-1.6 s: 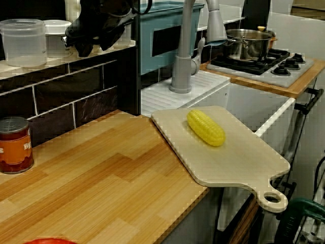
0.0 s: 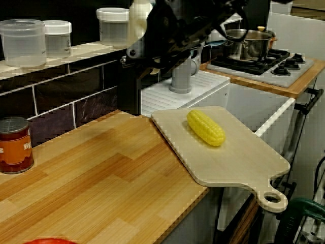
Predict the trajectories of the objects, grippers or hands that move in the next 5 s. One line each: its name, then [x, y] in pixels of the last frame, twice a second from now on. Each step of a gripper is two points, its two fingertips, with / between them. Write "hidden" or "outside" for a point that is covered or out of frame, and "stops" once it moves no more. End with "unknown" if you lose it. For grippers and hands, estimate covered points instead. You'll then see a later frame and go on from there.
white plastic jug: [144, 37] [149, 58] [154, 80] [153, 96] [151, 108] [149, 113] [147, 115] [146, 116] [144, 117] [142, 118] [141, 119]
black robot gripper: [145, 78]/[166, 73] [148, 96]/[168, 93] [151, 114]/[171, 112] [148, 129]/[167, 127] [145, 140]/[164, 138] [143, 146]/[162, 144] [142, 148]/[161, 146] [141, 149]/[160, 147] [138, 149]/[161, 147] [134, 149]/[164, 144] [138, 146]/[169, 142]

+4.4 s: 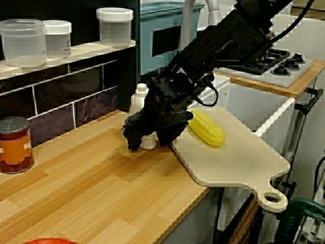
black robot gripper: [134, 149]/[164, 145] [137, 147]/[168, 142] [140, 145]/[172, 139] [146, 141]/[178, 136] [159, 133]/[192, 128] [172, 124]/[205, 120] [185, 117]/[218, 115] [198, 113]/[231, 112] [200, 112]/[231, 112] [198, 112]/[229, 113] [197, 112]/[226, 114]

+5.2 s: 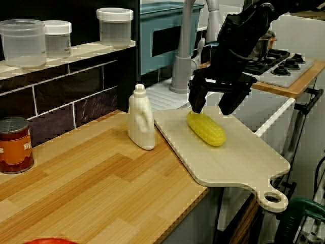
yellow corn cob: [206, 128] [206, 128] [208, 128] [211, 128] [215, 128] [214, 111] [209, 104] [197, 100] [182, 110] [166, 123] [149, 131]
black robot gripper: [197, 112]/[225, 114] [196, 121]/[224, 123] [196, 129]/[224, 129] [198, 134]/[226, 132] [200, 139]/[227, 135] [198, 122]/[226, 118] [191, 115]/[220, 111] [178, 112]/[208, 106] [162, 121]/[192, 113] [145, 134]/[175, 124] [128, 143]/[158, 132]

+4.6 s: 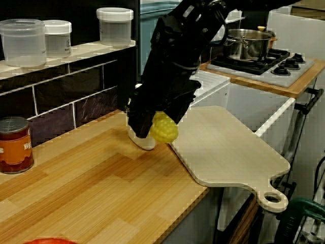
yellow corn cob: [163, 125] [145, 132] [127, 140] [112, 147] [110, 153] [108, 159] stops
black robot gripper: [142, 137]/[172, 126] [124, 145]/[154, 134] [107, 153]/[136, 141] [92, 160]/[122, 148] [91, 162]/[122, 151] [90, 165]/[121, 154] [94, 169]/[127, 157] [101, 170]/[133, 157] [102, 170]/[134, 156] [97, 171]/[131, 155] [81, 173]/[116, 155]

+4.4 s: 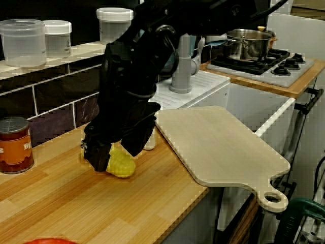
white plastic jug: [141, 119] [141, 119] [141, 119] [141, 119] [141, 119] [141, 119] [141, 119] [141, 119] [141, 119] [141, 119] [155, 120]
black robot gripper: [101, 170]/[134, 155] [84, 173]/[119, 155] [68, 175]/[105, 155] [63, 180]/[100, 158] [72, 169]/[106, 149] [82, 154]/[114, 138] [88, 138]/[109, 129] [95, 126]/[106, 122] [110, 129]/[119, 126] [125, 132]/[131, 130] [152, 127]/[157, 125]

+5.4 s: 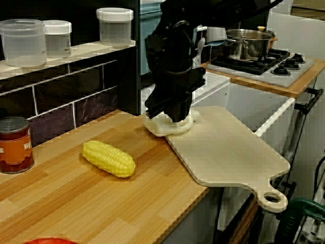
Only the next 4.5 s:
white plastic jug: [170, 121] [170, 121] [170, 121] [170, 121] [170, 121] [170, 121] [172, 121] [174, 121] [185, 118] [195, 115]
black robot gripper: [176, 121]/[181, 119] [169, 125]/[182, 117] [163, 129]/[183, 115] [150, 131]/[175, 116] [134, 133]/[159, 119] [121, 134]/[148, 122] [123, 135]/[149, 124] [125, 137]/[151, 125] [139, 136]/[165, 123] [154, 134]/[179, 120]

